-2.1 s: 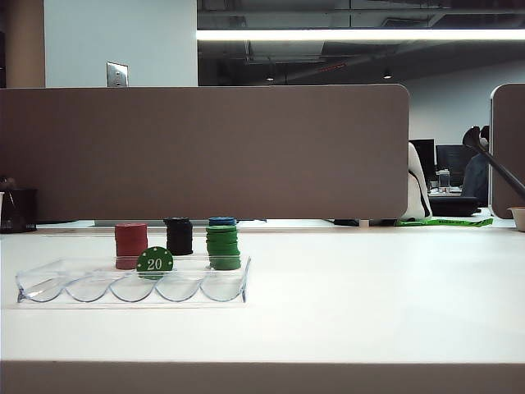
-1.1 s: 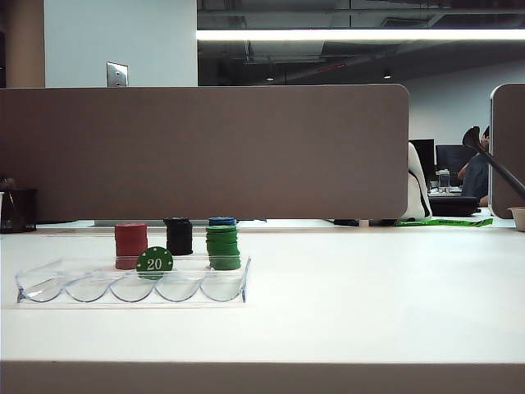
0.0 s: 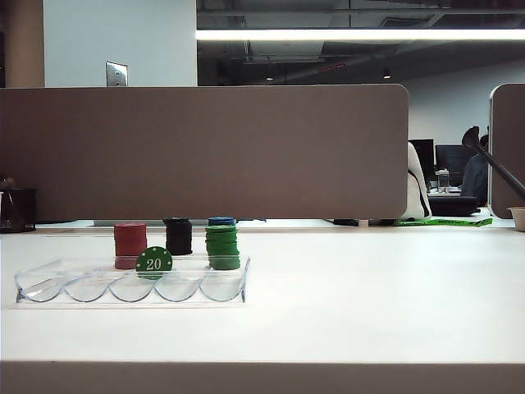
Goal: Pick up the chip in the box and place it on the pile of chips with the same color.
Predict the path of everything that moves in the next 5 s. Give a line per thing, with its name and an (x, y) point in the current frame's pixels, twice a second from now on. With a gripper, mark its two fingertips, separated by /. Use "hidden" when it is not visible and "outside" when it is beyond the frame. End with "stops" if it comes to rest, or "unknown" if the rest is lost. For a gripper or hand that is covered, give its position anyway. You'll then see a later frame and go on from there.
robot's left gripper: outside outside (28, 74)/(28, 74) (35, 77)/(35, 77) (33, 79)/(33, 79) (22, 90)/(22, 90) (21, 96)/(21, 96) (20, 99)/(20, 99) (15, 113)/(15, 113) (19, 110)/(19, 110) (20, 109)/(20, 109)
robot's right gripper: outside (428, 69)/(428, 69) (374, 52)/(374, 52) (385, 60)/(386, 60) (326, 108)/(326, 109) (321, 101)/(321, 101) (315, 90)/(316, 91) (301, 89)/(301, 89) (221, 124)/(222, 124) (184, 164)/(186, 164) (147, 179)/(163, 183)

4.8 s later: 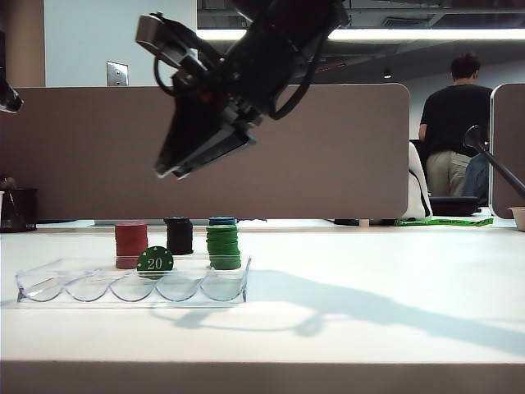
green poker chip marked 20: (154, 263) (154, 263) (154, 263) (154, 263) (154, 263) (154, 263) (154, 263) (155, 263) (155, 262) (153, 257) (152, 251)
robot's right gripper: (156, 169)/(173, 173) (136, 191)/(152, 193) (132, 214)/(148, 213) (136, 229)/(149, 228) (144, 234)/(157, 232) (144, 245)/(158, 242) (146, 245)/(156, 243) (148, 248)/(157, 245) (148, 247)/(156, 245) (147, 247)/(148, 246) (147, 245)/(148, 245)

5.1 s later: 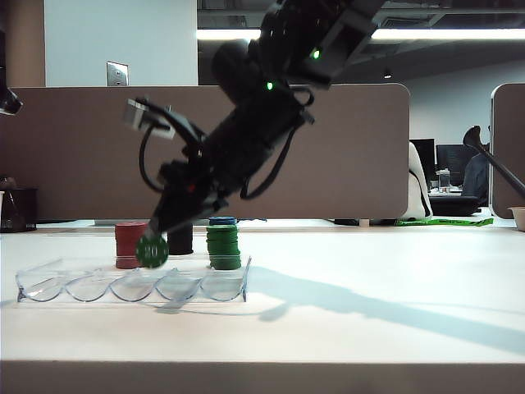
green poker chip marked 20: (152, 250) (162, 176) (204, 152) (207, 185) (232, 169) (228, 186) (231, 195) (231, 200) (228, 203) (229, 207) (230, 211)
robot's right gripper: (147, 236)/(147, 236) (159, 153)/(159, 154) (214, 128)/(214, 129) (209, 179)/(209, 180) (235, 164)/(235, 164) (234, 180)/(234, 181) (238, 191)/(239, 191) (238, 194)/(239, 195) (235, 196)/(236, 197) (237, 201)/(237, 202) (238, 204)/(239, 205)

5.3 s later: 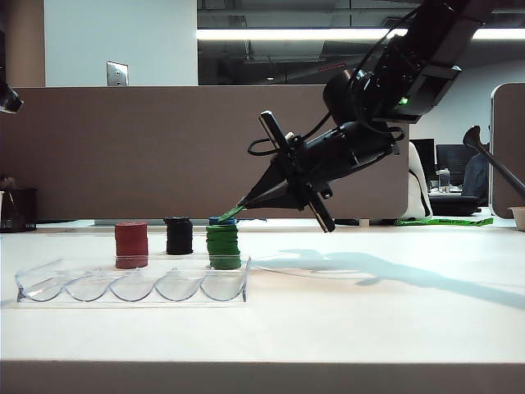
green poker chip marked 20: (231, 213) (228, 213) (228, 216) (227, 219) (226, 219) (226, 220) (225, 223) stops
robot's left gripper: (19, 110)/(19, 110) (19, 110)/(19, 110) (19, 110)/(19, 110) (19, 110)/(19, 110) (19, 110)/(19, 110) (19, 109)/(19, 109) (18, 111)/(18, 111) (18, 111)/(18, 111) (8, 71)/(8, 71) outside outside
robot's right gripper: (238, 205)/(238, 206) (235, 206)/(236, 207) (237, 212)/(237, 212) (236, 213)/(237, 214) (235, 212)/(235, 213) (233, 210)/(237, 216) (233, 209)/(238, 217) (236, 210)/(245, 223) (265, 163)/(265, 163) (342, 123)/(342, 123) (481, 65)/(481, 65)

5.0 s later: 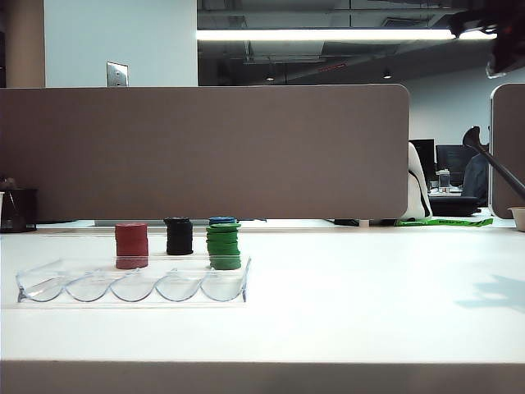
robot's right gripper: (489, 66)/(490, 66) outside outside outside outside outside outside outside outside outside outside

